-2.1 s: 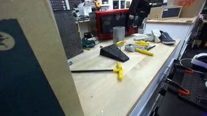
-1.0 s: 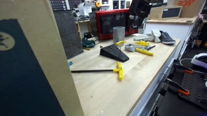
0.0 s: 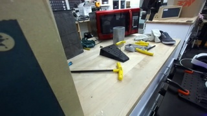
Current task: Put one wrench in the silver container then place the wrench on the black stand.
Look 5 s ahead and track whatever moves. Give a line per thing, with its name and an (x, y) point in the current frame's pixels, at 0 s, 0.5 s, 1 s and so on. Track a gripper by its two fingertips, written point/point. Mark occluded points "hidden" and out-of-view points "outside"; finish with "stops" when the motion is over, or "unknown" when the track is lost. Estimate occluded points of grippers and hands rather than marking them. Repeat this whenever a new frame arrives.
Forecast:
gripper: (150, 21)/(143, 19) (150, 24)/(143, 24) (147, 28)/(140, 29) (150, 33)/(144, 35) (152, 35)/(146, 38) (149, 38)/(144, 41) (147, 40)/(143, 42) (145, 42)/(144, 42) (147, 41)/(145, 43) (150, 43)/(146, 44) (149, 44)/(148, 44)

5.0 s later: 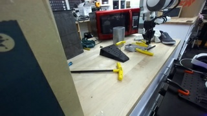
small yellow T-handle wrench: (144, 42) (141, 32) (135, 17) (128, 13) (121, 9) (115, 6) (116, 9) (116, 14) (117, 20) (118, 26) (117, 30)
gripper: (149, 44)/(148, 44) (146, 34)/(145, 35) (139, 20)/(138, 20) (123, 7)/(122, 6) (113, 6)/(112, 4) (114, 2)/(113, 0) (116, 6)/(115, 4) (114, 13)/(113, 11) (116, 19)/(115, 17) (117, 24)/(116, 22) (116, 29)/(115, 27)

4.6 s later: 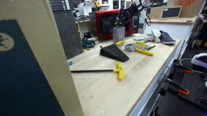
small yellow T-handle wrench: (118, 27) (117, 31) (118, 30) (118, 29) (118, 29) (118, 31) stops
gripper: (117, 25)/(116, 23) (116, 29)/(115, 27) (116, 29)/(115, 27) (116, 27)/(115, 26) (117, 26)/(116, 24) (119, 27)/(117, 24) (122, 27)/(117, 19) (128, 20)/(120, 13) (131, 12)/(121, 6) (130, 13)/(120, 8) (127, 18)/(117, 14)

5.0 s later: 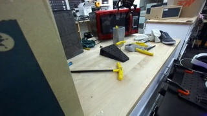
small yellow T-handle wrench: (117, 32) (117, 32) (117, 32) (117, 32) (118, 31) (118, 29) (119, 19) (119, 6) (115, 10) (113, 20) (113, 23)
gripper: (127, 18)/(117, 14) (124, 22)/(115, 19) (121, 24)/(112, 21) (122, 27)/(112, 25) (118, 28)/(114, 27) (117, 28)/(115, 28) (121, 17)/(119, 16) outside (115, 5)/(113, 4) (113, 18)/(111, 17) (114, 19)/(112, 18)

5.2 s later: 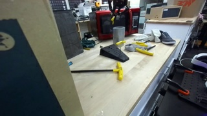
small yellow T-handle wrench: (113, 24) (112, 32) (113, 37) (114, 41) (116, 42) (118, 41) (120, 40) (120, 40) (118, 41) stops
gripper: (114, 20)/(112, 19) (113, 28)/(111, 27) (114, 33)/(112, 32) (115, 38)/(113, 37) (116, 38)/(114, 37) (120, 38)/(118, 37) (122, 36)/(120, 35) (121, 36)/(119, 35) (119, 37)/(117, 36) stops

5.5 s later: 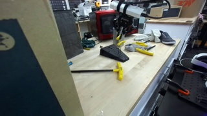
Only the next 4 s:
gripper: (120, 39)/(118, 38) (119, 41)/(117, 40) (121, 40)/(114, 37) (120, 31)/(108, 24) (127, 23)/(111, 16) (140, 20)/(125, 16) (147, 15)/(136, 13) (147, 15)/(137, 13) (146, 10)/(139, 10)

